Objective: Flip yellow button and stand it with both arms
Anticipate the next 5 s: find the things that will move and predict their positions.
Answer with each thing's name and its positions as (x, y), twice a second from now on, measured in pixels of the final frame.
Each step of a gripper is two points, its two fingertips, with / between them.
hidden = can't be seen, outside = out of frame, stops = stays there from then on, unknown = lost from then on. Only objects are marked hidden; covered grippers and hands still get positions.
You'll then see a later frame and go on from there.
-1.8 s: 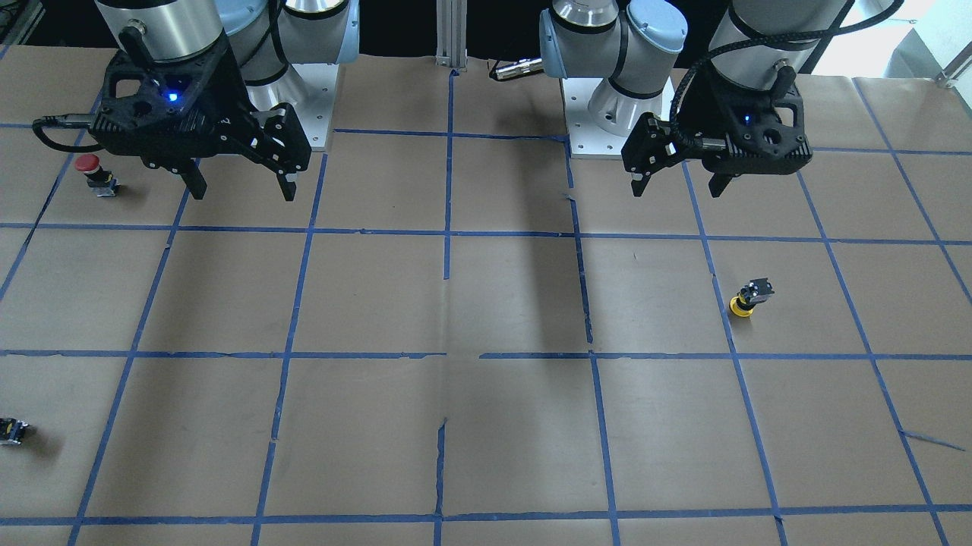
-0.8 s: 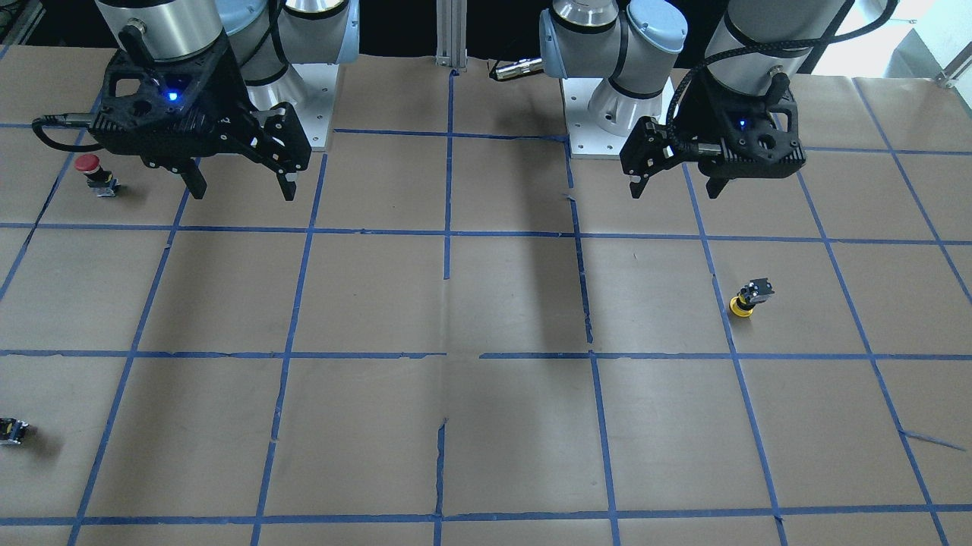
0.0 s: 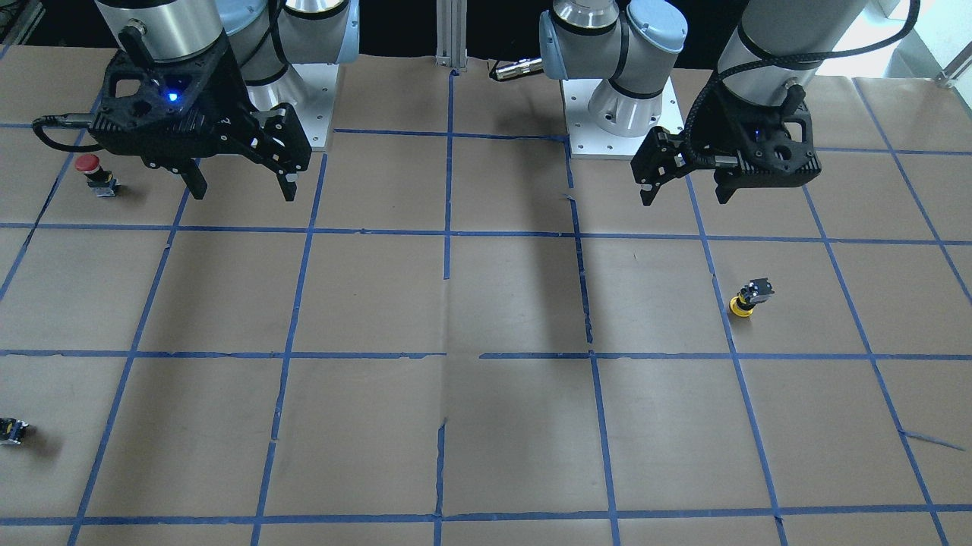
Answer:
yellow push button: (750, 297) (750, 297) (750, 297) (750, 297) (750, 297) (750, 297) (750, 297) (750, 297) (750, 299) (750, 301) (688, 296)
robot's left gripper: (716, 200)/(648, 202) (770, 207)/(704, 216) (843, 252)/(781, 256) (822, 276)/(766, 275) (803, 281)/(754, 289) (785, 281)/(740, 290) (772, 283)/(738, 289) (775, 284)/(741, 290) (768, 285)/(743, 290) (767, 287)/(747, 290) (732, 288)/(715, 294)

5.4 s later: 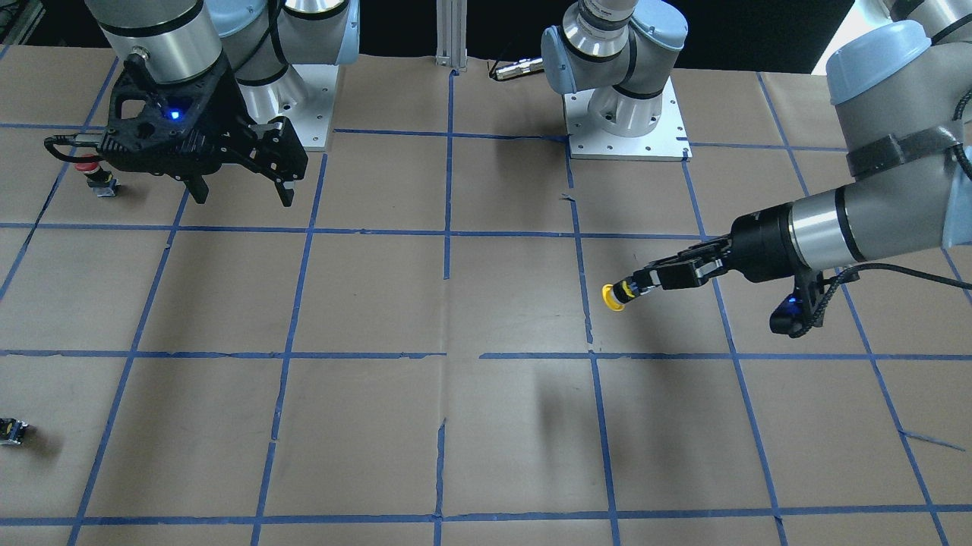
yellow push button: (627, 290) (531, 269) (486, 248) (446, 228) (411, 208) (408, 202) (393, 183) (377, 165) (372, 156) stops
robot's left gripper: (650, 270)/(637, 279) (556, 248)/(549, 256) (480, 208)/(476, 217) (452, 196)/(452, 206) (442, 188)/(444, 198) (437, 180)/(439, 189) (405, 156)/(402, 163) (401, 152)/(398, 159) (403, 133)/(400, 138) (408, 141)/(406, 147) (410, 143)/(408, 150)
robot's right gripper: (286, 201)/(208, 198) (286, 199)/(209, 196) (278, 193)/(199, 189) (245, 194)/(181, 194) (278, 159)/(260, 176) (296, 172)/(307, 192) (331, 180)/(344, 199) (345, 184)/(354, 200) (352, 187)/(353, 199) (347, 161)/(353, 181) (364, 161)/(365, 175)

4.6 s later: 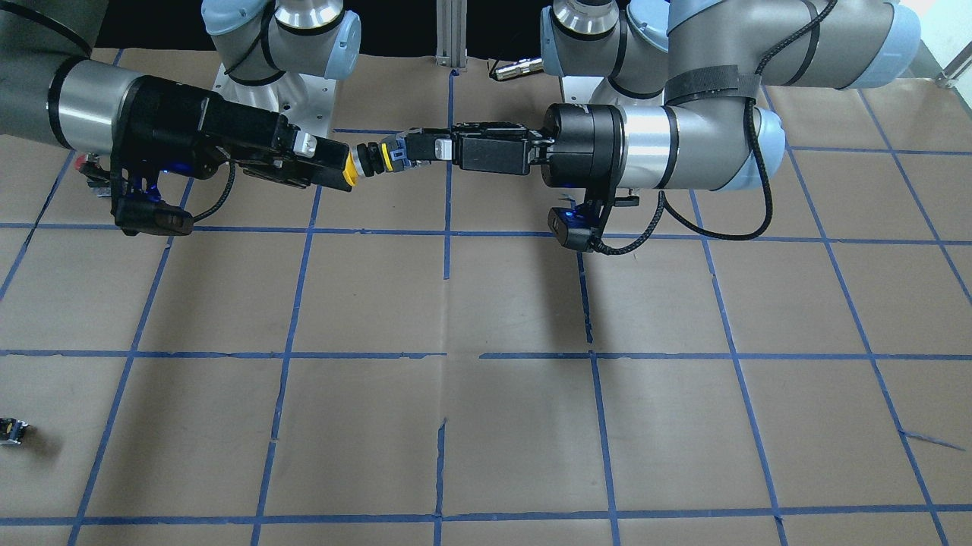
yellow push button: (380, 156) (380, 157) (374, 154) (365, 149) (305, 172) (221, 208) (138, 245) (94, 257) (55, 267) (61, 272) (64, 272)
robot's left gripper: (409, 142)/(406, 148) (410, 143)/(408, 150) (412, 143)/(410, 150) (432, 131)/(425, 149) (537, 238)/(518, 266) (664, 273)/(624, 303) (732, 252)/(683, 284) (742, 237)/(678, 253) (720, 235)/(652, 241) (696, 230)/(627, 231) (700, 228)/(630, 229)
robot's right gripper: (348, 159)/(355, 180) (366, 164)/(366, 175) (364, 159)/(364, 170) (357, 144)/(355, 158) (289, 176)/(278, 183) (206, 218)/(183, 215) (141, 249)/(113, 245) (60, 264)/(30, 262) (57, 266)/(26, 268) (66, 272)/(36, 275) (72, 272)/(37, 276)

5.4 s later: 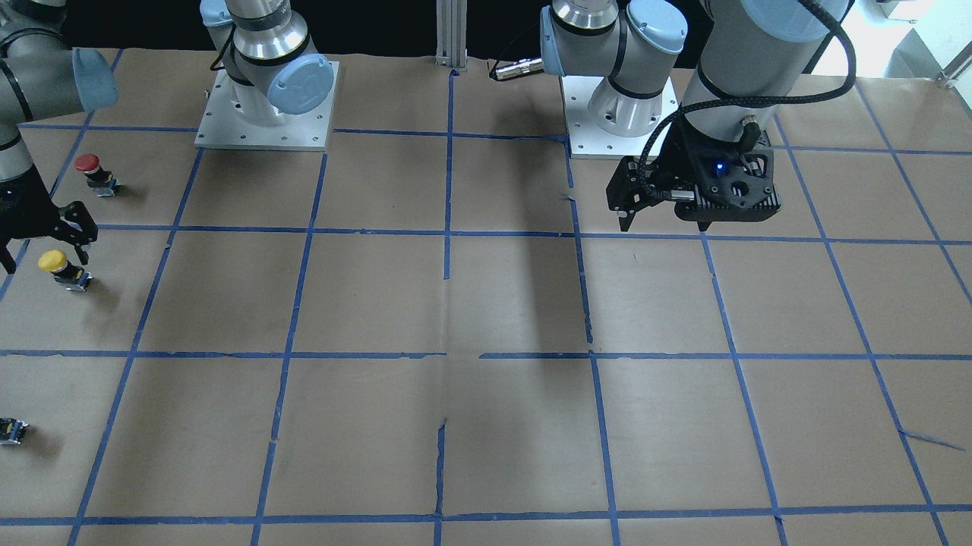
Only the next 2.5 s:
robot's left gripper: (696, 225)/(626, 225) (698, 204)/(628, 200) (700, 198)/(631, 194) (704, 195)/(634, 191) stops
robot's right gripper: (81, 263)/(16, 270) (48, 244)/outside (57, 213)/outside (176, 199)/(97, 197) (251, 196)/(176, 183) (256, 195)/(182, 182)

